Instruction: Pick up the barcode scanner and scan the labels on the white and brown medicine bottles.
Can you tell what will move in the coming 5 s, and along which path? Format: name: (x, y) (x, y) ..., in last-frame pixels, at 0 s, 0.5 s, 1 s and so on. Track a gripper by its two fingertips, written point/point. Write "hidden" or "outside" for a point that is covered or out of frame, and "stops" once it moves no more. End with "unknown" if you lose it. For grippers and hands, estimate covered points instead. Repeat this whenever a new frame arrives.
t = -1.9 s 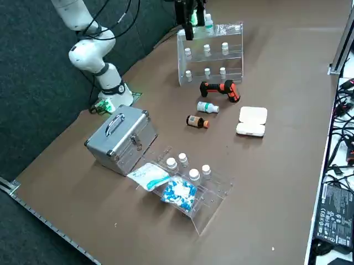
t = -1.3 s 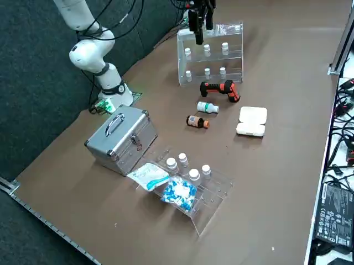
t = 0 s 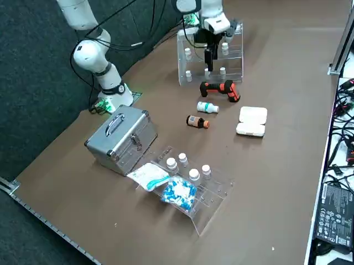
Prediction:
gripper: (211, 72)/(215, 61) (215, 82)/(219, 71) (215, 86)/(219, 75) (212, 91)/(217, 80) (211, 92)/(218, 82) (211, 94)/(218, 83) (210, 95)/(217, 85) (212, 97)/(219, 87) (213, 98)/(219, 89) (215, 96)/(219, 91) (215, 91)/(219, 86)

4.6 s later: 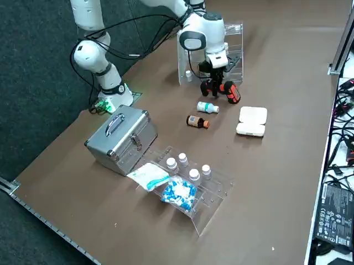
black and orange barcode scanner: (221, 91) (216, 83) (210, 78) (200, 82) (193, 85) (193, 85) (190, 87) (186, 91) (183, 95) (181, 98) (180, 100)
gripper: (216, 96)/(219, 91) (215, 90)/(218, 85) (205, 82)/(209, 78) (191, 85)/(196, 81) (186, 90)/(191, 85) (185, 90)/(190, 86) (186, 89)/(190, 84) (180, 94)/(184, 89) (176, 99)/(181, 93) (174, 102)/(179, 97) (173, 104)/(179, 98)

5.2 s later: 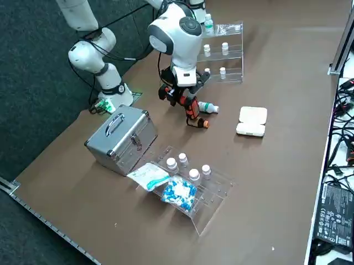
black and orange barcode scanner: (180, 100) (180, 100) (190, 92) (201, 81) (207, 81) (212, 84) (216, 86) (217, 87) stops
gripper: (174, 104)/(179, 99) (174, 104)/(179, 99) (183, 96)/(187, 90) (194, 86)/(198, 81) (204, 84)/(208, 79) (210, 89)/(214, 85) (211, 90)/(214, 85) (212, 92)/(216, 87) (212, 94)/(215, 89) (211, 94)/(215, 90) (212, 93)/(219, 83)

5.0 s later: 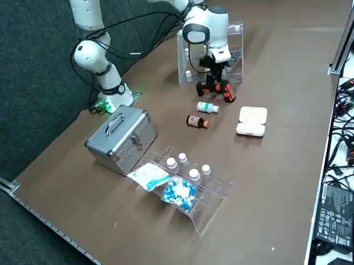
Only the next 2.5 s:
gripper: (212, 93)/(219, 83) (214, 78)/(221, 67) (209, 58)/(215, 46) (211, 35)/(218, 22) (193, 35)/(205, 21) (182, 31)/(195, 17)

